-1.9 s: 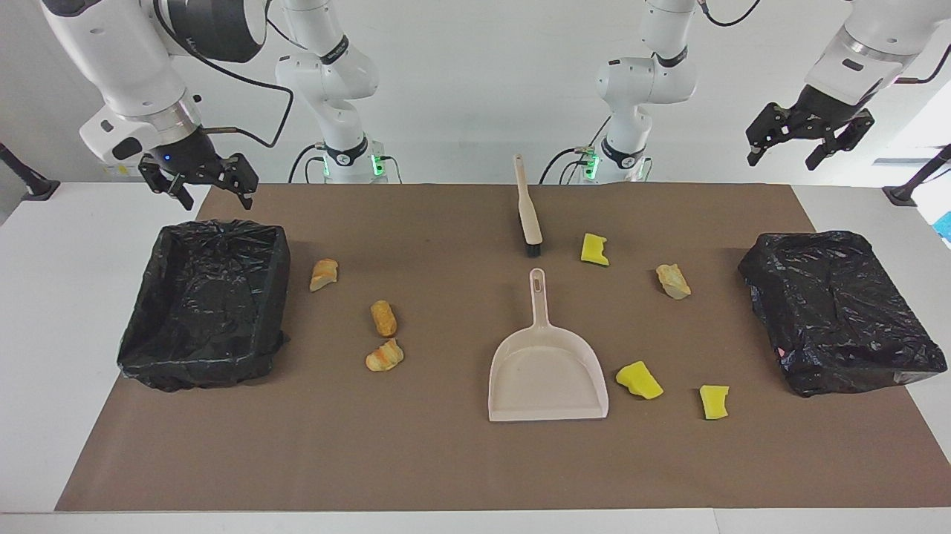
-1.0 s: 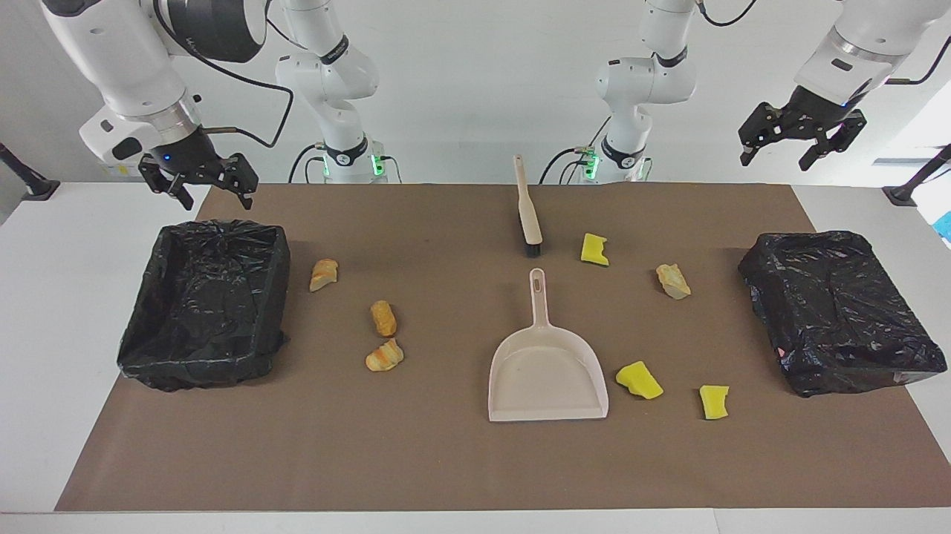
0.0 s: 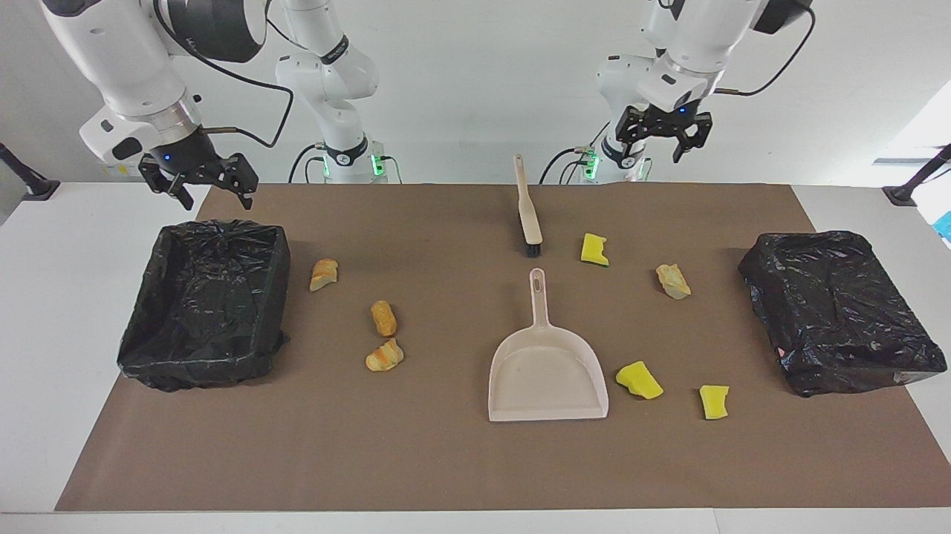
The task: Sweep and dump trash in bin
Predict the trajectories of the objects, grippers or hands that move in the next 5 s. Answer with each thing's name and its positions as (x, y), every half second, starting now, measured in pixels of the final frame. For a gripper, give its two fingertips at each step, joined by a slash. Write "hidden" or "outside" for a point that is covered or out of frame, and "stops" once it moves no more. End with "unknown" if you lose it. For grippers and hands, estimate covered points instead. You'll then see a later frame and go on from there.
beige hand brush: (528, 209) (528, 209) (528, 209) (528, 209) (529, 209) (563, 220) (614, 236) (680, 251) (690, 243) (660, 239) (658, 246)
pale bread chunk: (673, 280) (673, 280) (673, 280) (673, 280) (673, 280) (673, 280) (673, 280) (673, 280) (673, 280) (644, 275) (629, 280)
robot's left gripper: (626, 156)/(672, 159) (551, 168)/(591, 168) (508, 179)/(543, 178) (499, 184)/(532, 182) (514, 184)/(530, 182) (526, 185)/(535, 183) (581, 205)/(590, 201) (662, 218)/(672, 215) (668, 210)/(678, 207) (648, 204)/(658, 203) (641, 204)/(651, 206)
robot's right gripper: (192, 206)/(247, 206) (192, 206)/(247, 206) (192, 206)/(247, 206) (196, 207)/(250, 206) (255, 231)/(308, 224) (279, 250)/(331, 240) (357, 282)/(407, 275) (465, 291)/(509, 286) (514, 299)/(554, 296) (526, 306)/(550, 303) (528, 308)/(542, 307)

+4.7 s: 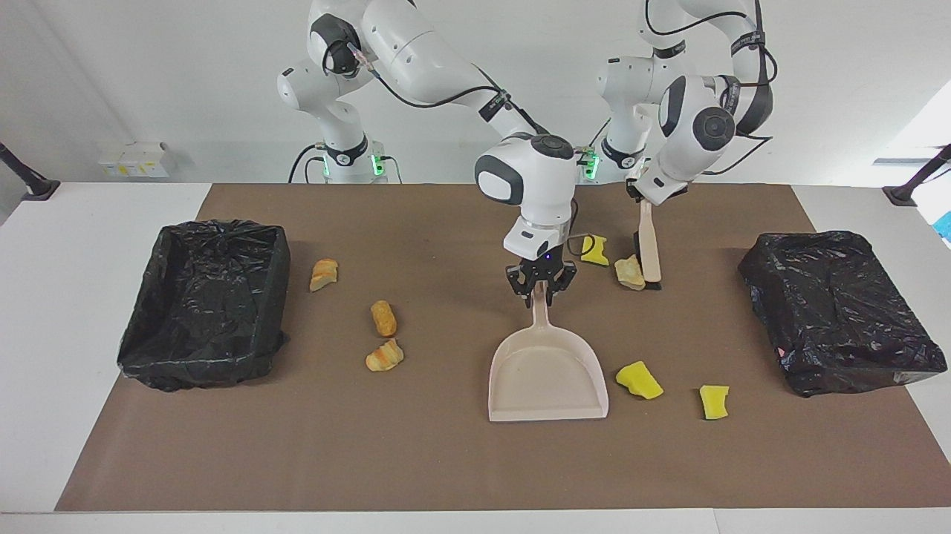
beige hand brush: (648, 237) (663, 251) (719, 305) (759, 355) (749, 377) (720, 345) (674, 299) (650, 290) (665, 329) (686, 378) (682, 374)
beige dustpan: (545, 363) (533, 371) (502, 351) (476, 327) (471, 301) (480, 301) (484, 303) (489, 301) (499, 290) (506, 274) (503, 272)
yellow sponge piece: (715, 400) (715, 400) (715, 400) (715, 400) (713, 396) (687, 359) (642, 311) (615, 297) (612, 307) stops
pale bread chunk: (630, 273) (629, 283) (629, 283) (630, 284) (630, 285) (630, 285) (624, 277) (616, 280) (614, 290) stops
robot's left gripper: (639, 200)/(649, 200) (659, 213)/(669, 215) (702, 264)/(714, 267) (772, 317)/(787, 321) (760, 339)/(774, 344) (743, 312)/(754, 318) (692, 255)/(702, 261) (666, 246)/(676, 253) (688, 293)/(700, 299) (724, 354)/(736, 362) (718, 362)/(727, 372)
robot's right gripper: (528, 306)/(548, 304) (514, 309)/(528, 307) (453, 308)/(465, 300) (418, 296)/(422, 284) (425, 285)/(426, 272) (432, 289)/(433, 277) (434, 293)/(435, 282) (435, 296)/(435, 285) (449, 290)/(446, 280) (455, 277)/(452, 267) (452, 278)/(449, 268)

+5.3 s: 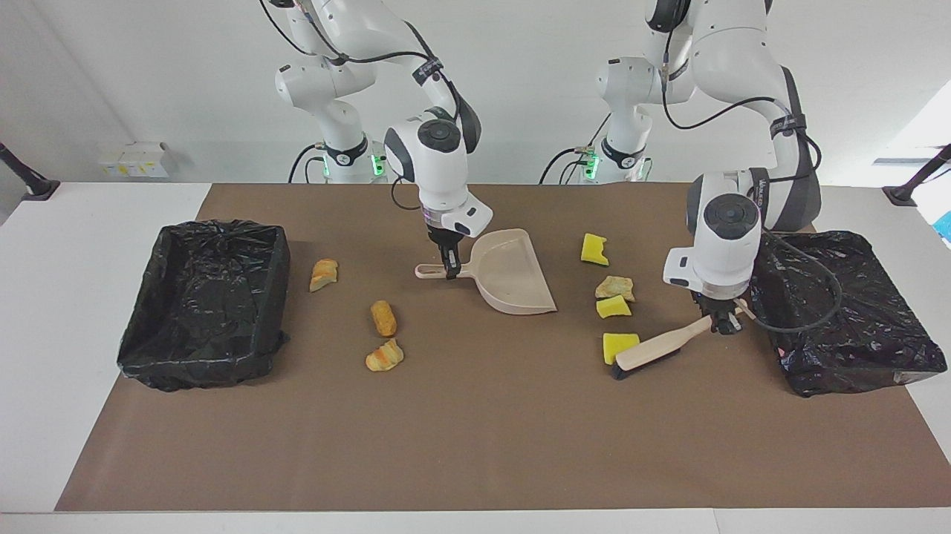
beige hand brush: (673, 341) (642, 288) (629, 280) (634, 269) (644, 263) (618, 264) (559, 248) (540, 223) (593, 219) (615, 225) (591, 253)
beige dustpan: (502, 271) (498, 271) (490, 269) (482, 264) (486, 264) (489, 264) (489, 264) (489, 264) (480, 271) (471, 276) (468, 277)
yellow sponge piece: (594, 249) (594, 249) (593, 248) (593, 248) (593, 248) (593, 248) (593, 248) (593, 248) (593, 248) (593, 248) (567, 271)
yellow sponge piece: (620, 349) (596, 298) (589, 293) (587, 299) (585, 310) (576, 314) (556, 316) stops
yellow sponge piece: (612, 307) (608, 283) (603, 279) (600, 286) (599, 297) (580, 296) (534, 292) (505, 288) (492, 297) (486, 302) (483, 304)
pale bread chunk: (614, 288) (615, 269) (609, 266) (603, 271) (602, 280) (581, 278) (529, 272) (495, 267) (480, 273) (471, 278) (468, 280)
robot's left gripper: (709, 319)/(717, 329) (674, 262)/(682, 269) (645, 245)/(656, 250) (632, 235)/(644, 235) (626, 221)/(637, 219) (611, 239)/(621, 237) (551, 221)/(561, 221) (523, 191)/(533, 191) (562, 180)/(571, 175) (587, 192)/(595, 187) (555, 231)/(562, 226)
robot's right gripper: (451, 278)/(448, 268) (445, 280)/(443, 270) (440, 282)/(437, 272) (422, 268)/(422, 257) (433, 257)/(434, 246) (439, 252)/(440, 243) (439, 253)/(440, 243) (439, 253)/(440, 244) (431, 258)/(433, 248) (419, 268)/(419, 258) (417, 271)/(417, 261)

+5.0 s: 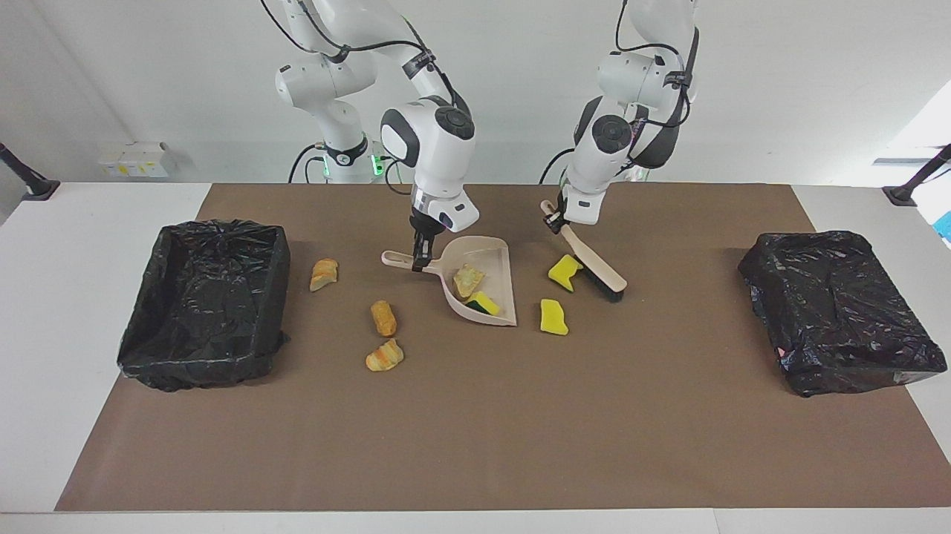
beige hand brush: (588, 255) (549, 267) (504, 248) (519, 245) (543, 253) (551, 261) (544, 270) (545, 266) (528, 230) (513, 207) (508, 208)
beige dustpan: (468, 277) (473, 279) (473, 279) (473, 279) (473, 279) (473, 281) (473, 285) (445, 286) (373, 293) (279, 294) (196, 279)
yellow sponge piece: (565, 273) (531, 286) (485, 272) (486, 268) (489, 267) (490, 269) (489, 271) (465, 270) (397, 276) (307, 275) (224, 261)
yellow sponge piece: (553, 316) (551, 317) (516, 307) (516, 301) (516, 301) (515, 303) (513, 305) (487, 306) (411, 315) (312, 317) (226, 301)
yellow sponge piece: (483, 304) (489, 307) (481, 304) (485, 304) (486, 303) (486, 305) (487, 310) (462, 314) (382, 323) (282, 324) (196, 309)
pale bread chunk: (468, 280) (473, 283) (462, 277) (463, 277) (463, 277) (463, 280) (462, 285) (436, 285) (364, 289) (272, 287) (188, 271)
robot's left gripper: (553, 233)/(561, 228) (523, 242)/(532, 239) (493, 220)/(503, 220) (511, 194)/(522, 195) (522, 196)/(533, 198) (555, 238)/(566, 239) (542, 236)/(552, 237) (540, 231)/(550, 231) (521, 192)/(531, 192) (499, 175)/(508, 174) (496, 184)/(505, 183)
robot's right gripper: (417, 271)/(417, 261) (421, 277)/(421, 267) (422, 277)/(422, 267) (422, 277)/(422, 267) (422, 277)/(422, 267) (422, 282)/(422, 272) (417, 290)/(417, 280) (387, 292)/(387, 281) (308, 294)/(311, 281) (204, 288)/(211, 276) (113, 265)/(121, 252)

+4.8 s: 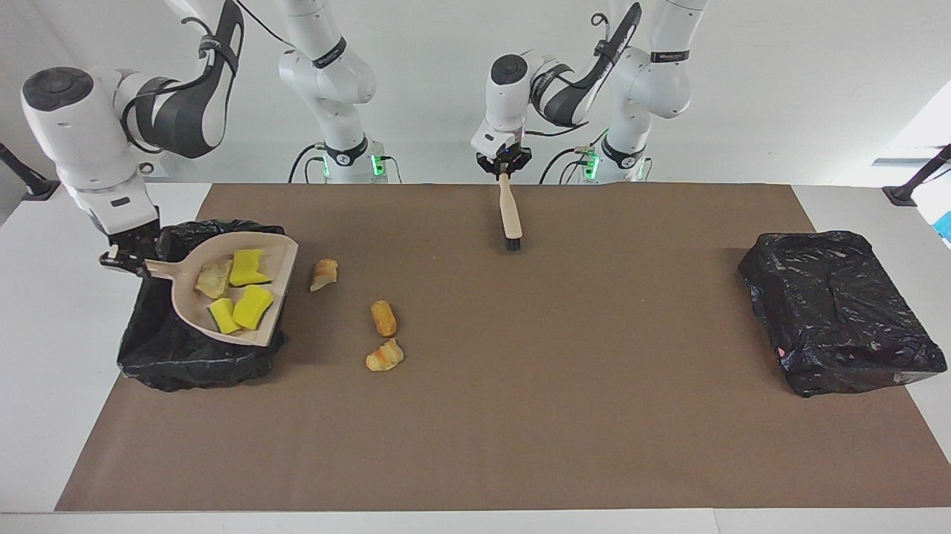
beige dustpan: (220, 285) (170, 270) (153, 259) (153, 256) (151, 239) (223, 244) (294, 265) (355, 292) (436, 310) (500, 330) (530, 359)
yellow sponge piece: (250, 267) (201, 254) (201, 256) (229, 273) (232, 275) hidden (232, 274) stops
yellow sponge piece: (253, 307) (198, 294) (190, 294) (212, 308) stops
yellow sponge piece: (223, 316) (170, 301) (164, 294) (187, 295) (193, 309) stops
pale bread chunk: (214, 277) (166, 261) (179, 265) (239, 294) (243, 301) stops
robot's left gripper: (495, 179)/(505, 178) (493, 185)/(506, 183) (507, 201)/(542, 200) (584, 203)/(628, 205) (685, 166)/(736, 173) (710, 166)/(765, 171) stops
robot's right gripper: (147, 276)/(155, 263) (87, 246)/(95, 233) (78, 224)/(88, 212) (79, 213)/(88, 200) (69, 191)/(78, 179) (149, 210)/(157, 199) (232, 226)/(244, 216) (310, 235)/(325, 229) (421, 243)/(436, 240) (502, 273)/(516, 272) (513, 301)/(530, 301)

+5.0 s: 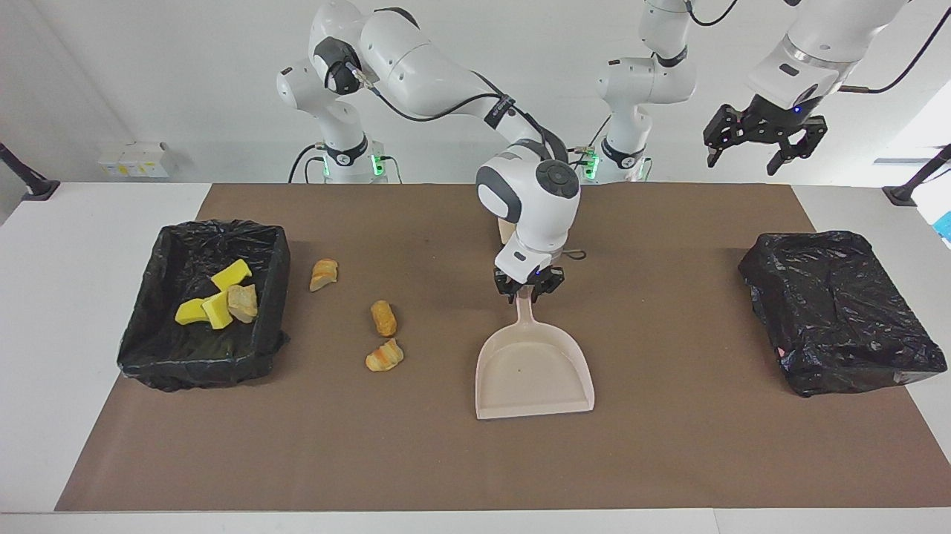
beige hand brush: (505, 209) (505, 209) (505, 209) (505, 209) (504, 209) (500, 209) (494, 209) (451, 218) (372, 235) (336, 244) (356, 255)
golden bread piece: (324, 274) (324, 274) (324, 274) (324, 274) (324, 274) (324, 274) (324, 274) (324, 274) (324, 274) (325, 274) (359, 286)
robot's left gripper: (714, 163)/(770, 170) (712, 163)/(767, 170) (710, 165)/(765, 173) (625, 218)/(676, 226) (551, 253)/(595, 257) (506, 288)/(547, 287) (502, 302)/(542, 301) (522, 303)/(539, 302) (560, 285)/(564, 286) (560, 284)/(569, 286) (548, 290)/(567, 296)
robot's right gripper: (512, 301)/(531, 301) (498, 283)/(541, 283) (490, 227)/(531, 228) (490, 193)/(526, 193) (487, 186)/(519, 188) (492, 184)/(515, 185) (494, 183)/(503, 184) (456, 186)/(466, 189) (387, 206)/(396, 211) (343, 214)/(352, 219) (365, 225)/(375, 228)

